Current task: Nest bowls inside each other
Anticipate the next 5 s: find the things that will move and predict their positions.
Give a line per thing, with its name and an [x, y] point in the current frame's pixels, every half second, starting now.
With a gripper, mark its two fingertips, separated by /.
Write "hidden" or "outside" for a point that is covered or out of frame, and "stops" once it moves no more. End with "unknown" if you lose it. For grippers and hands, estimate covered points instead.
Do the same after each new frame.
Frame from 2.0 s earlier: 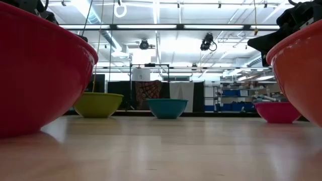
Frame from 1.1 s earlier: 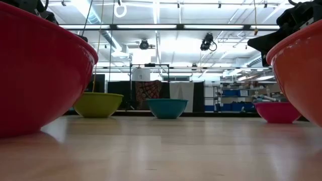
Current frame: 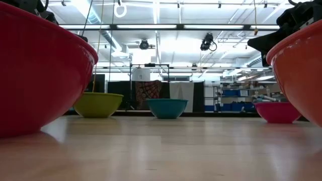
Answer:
robot's left gripper: [87, 41]/[87, 41] [87, 36]/[87, 36] [93, 26]/[93, 26] [111, 18]/[111, 18] outside outside [77, 28]/[77, 28] [45, 54]/[45, 53] [60, 56]/[61, 49] [69, 55]/[69, 48] [81, 55]/[79, 50]
robot's right gripper: [247, 44]/[247, 45] [247, 44]/[247, 45] [243, 36]/[243, 37] [245, 36]/[245, 37] [225, 23]/[225, 24] [194, 16]/[194, 17] [183, 23]/[183, 25] [189, 29]/[193, 35] [182, 22]/[187, 29] [181, 56]/[188, 64] [134, 53]/[141, 65]

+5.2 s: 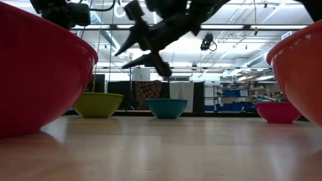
large red bowl: [15, 70] [16, 70] [36, 72] [105, 81] [151, 88] [161, 88] stops
robot's left gripper: [76, 57]/[74, 52] [75, 58]/[73, 53] [84, 55]/[83, 49] [83, 55]/[84, 49] [83, 53]/[83, 47] [89, 50]/[89, 44] [103, 53]/[105, 48] [133, 43]/[136, 36] [139, 42]/[142, 37] [146, 29]/[148, 25] [152, 44]/[155, 35]
robot's right gripper: [116, 55]/[123, 67] [86, 65]/[98, 81] [101, 76]/[104, 79] [161, 77]/[162, 78] [190, 82]/[193, 83] [203, 63]/[210, 65] [225, 55]/[232, 57] [216, 52]/[218, 56] [229, 66]/[229, 65] [243, 65]/[241, 68] [277, 70]/[274, 76]

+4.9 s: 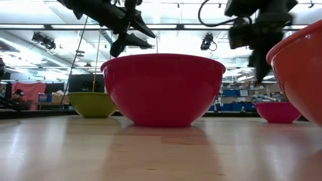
large red bowl: [163, 88] [163, 88] [163, 88] [163, 88] [163, 88] [169, 87] [173, 86] stops
orange bowl: [317, 74] [317, 74] [317, 74] [292, 8] [183, 23] hidden hidden hidden hidden hidden hidden
robot's left gripper: [151, 46]/[155, 37] [143, 36]/[145, 26] [132, 39]/[135, 27] [128, 36]/[131, 23] [129, 30]/[132, 17] [117, 29]/[121, 19] [113, 43]/[118, 36] [103, 76]/[108, 75] [110, 75]/[116, 73] [100, 75]/[107, 72] [89, 72]/[95, 71]
robot's right gripper: [261, 79]/[259, 84] outside/[313, 73] outside [307, 35]/[306, 36] [200, 51]/[200, 52] [190, 89]/[192, 90] [187, 58]/[193, 64] [200, 50]/[204, 55] [193, 58]/[197, 62] [154, 69]/[159, 74] [123, 75]/[130, 81]

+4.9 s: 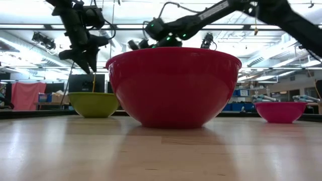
yellow-green bowl: [96, 105] [96, 105] [94, 102] [124, 86] [154, 69] [184, 53] hidden hidden hidden hidden hidden
robot's left gripper: [90, 73]/[95, 71] [87, 73]/[93, 71] [86, 73]/[92, 71] [92, 68]/[97, 65] [120, 30]/[122, 24] [125, 14]/[125, 7] [128, 19]/[129, 13] [128, 23]/[130, 16] [123, 34]/[125, 27] [116, 46]/[120, 41] [113, 52]/[116, 50]
robot's right gripper: [127, 71]/[133, 77] [117, 92]/[127, 100] [118, 96]/[121, 98] [133, 69]/[133, 70] [179, 57]/[180, 58] [194, 40]/[195, 40] [184, 55]/[185, 56] [185, 75]/[187, 77] [172, 43]/[177, 48] [166, 27]/[170, 34] [151, 35]/[156, 39]

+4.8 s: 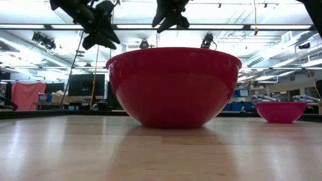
robot's left gripper: [116, 49]/[119, 44] [115, 57]/[117, 55] [126, 56]/[128, 54] [119, 55]/[120, 52] [111, 63]/[114, 61] [115, 65]/[119, 62] [116, 64]/[120, 61] [116, 64]/[119, 61] [119, 62]/[122, 60] [133, 49]/[136, 46] [134, 49]/[137, 46]
robot's right gripper: [154, 27]/[158, 32] [151, 42]/[156, 47] [188, 62]/[194, 63] [201, 79]/[206, 79] [190, 94]/[196, 95] [185, 99]/[191, 102] [173, 96]/[179, 99] [169, 102]/[174, 105] [175, 68]/[176, 69] [192, 70]/[192, 71] [198, 59]/[204, 64]

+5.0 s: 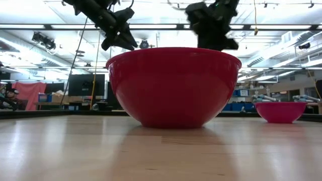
small pink bowl: [280, 112] [280, 112] [280, 112] [226, 72] [182, 41] hidden hidden hidden hidden hidden hidden
robot's left gripper: [134, 49]/[137, 46] [137, 46]/[140, 43] [139, 43]/[142, 40] [140, 42]/[143, 38] [140, 42]/[143, 38] [140, 42]/[143, 37] [125, 17]/[127, 11] outside outside [101, 16]/[98, 9] [93, 25]/[90, 19]
robot's right gripper: [198, 59]/[204, 64] [263, 81]/[271, 80] [284, 108]/[294, 106] [256, 92]/[257, 92] [187, 57]/[188, 57] [182, 74]/[187, 80] [181, 18]/[186, 27] outside outside outside [253, 15]/[253, 15]

